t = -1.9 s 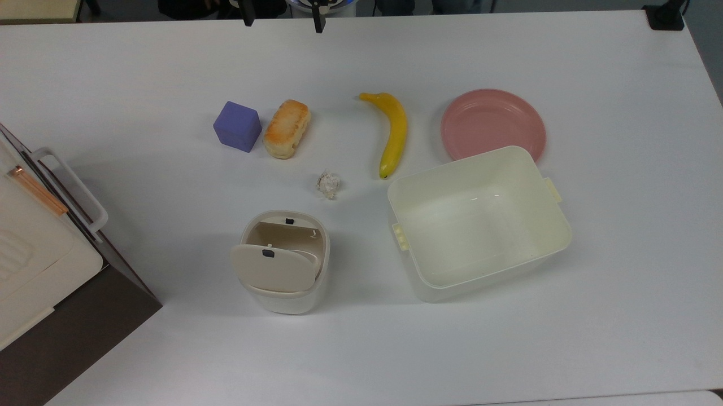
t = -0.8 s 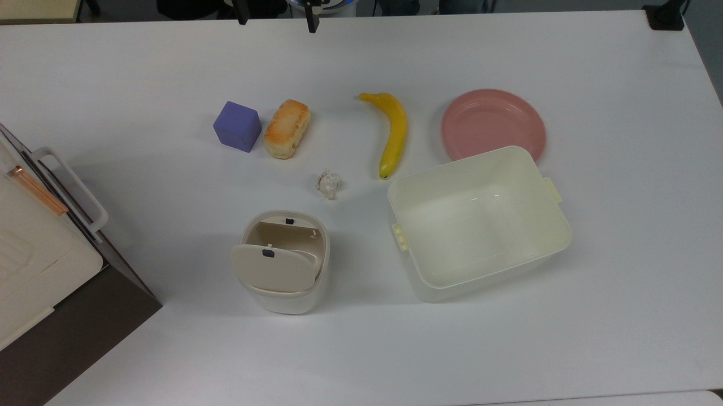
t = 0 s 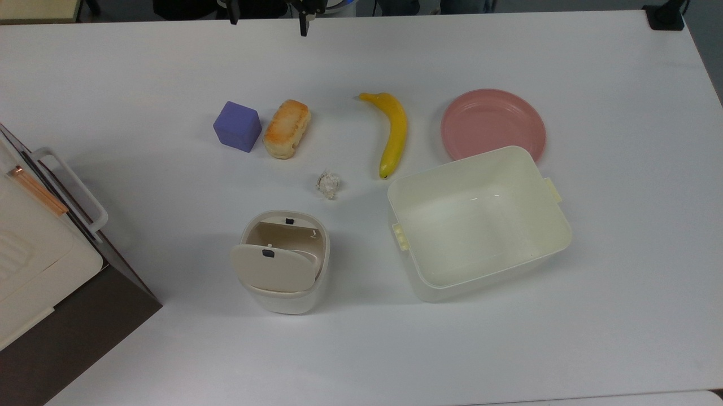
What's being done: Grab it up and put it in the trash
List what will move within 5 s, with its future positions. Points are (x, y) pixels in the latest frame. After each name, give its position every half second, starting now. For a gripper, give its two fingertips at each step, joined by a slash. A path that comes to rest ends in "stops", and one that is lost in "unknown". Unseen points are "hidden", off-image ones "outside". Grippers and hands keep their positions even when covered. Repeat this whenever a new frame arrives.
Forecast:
crumpled paper ball: (329, 185) (329, 185) (329, 185) (329, 185) (329, 185) (329, 185) (327, 188) (325, 207) (351, 241) (367, 243) (368, 244)
gripper: (238, 22)/(301, 33) (254, 39)/(316, 46) (268, 87)/(324, 92) (270, 126)/(321, 132) (287, 151)/(335, 153) (291, 170)/(337, 169) (305, 176)/(337, 174) (322, 181)/(332, 181) (323, 182)/(323, 182) (317, 179)/(323, 179) (305, 188)/(351, 188)

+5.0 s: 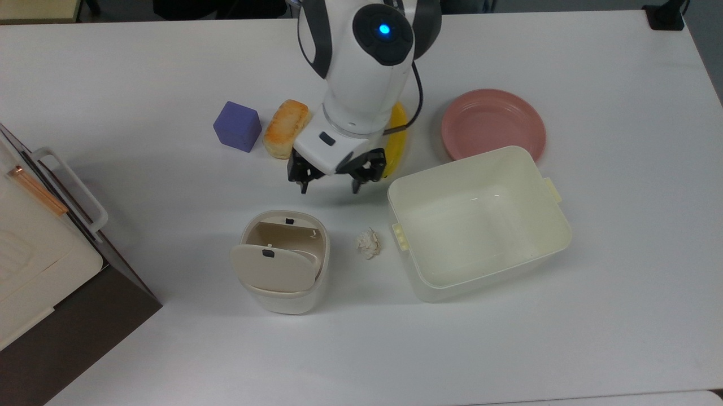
crumpled paper ball: (368, 244) (368, 244) (368, 244) (369, 243) (371, 239) (371, 236) (370, 236) (369, 236) (371, 235) (367, 230) (344, 215)
cream plastic tub: (478, 222) (482, 228) (486, 233) (490, 238) (494, 241) stops
gripper: (305, 188)/(350, 188) (318, 214)/(367, 211) (335, 227)/(383, 221) (354, 239)/(399, 230) (365, 251)/(393, 245) (368, 254)/(374, 253) (346, 253)/(388, 250) (344, 241)/(389, 243) (355, 238)/(379, 239) (360, 237)/(375, 238) (338, 215)/(356, 219)

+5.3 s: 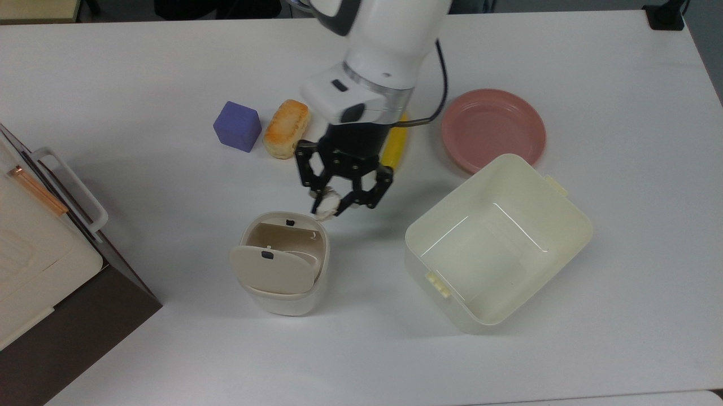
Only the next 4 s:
crumpled paper ball: (327, 204) (299, 212) (295, 233) (292, 248) stops
gripper: (315, 211)/(334, 216) (288, 214)/(307, 221) (285, 238)/(304, 244) (261, 232)/(307, 248) (246, 210)/(305, 233) (258, 51)/(321, 68) outside (231, 4)/(295, 11) (221, 4)/(282, 13)

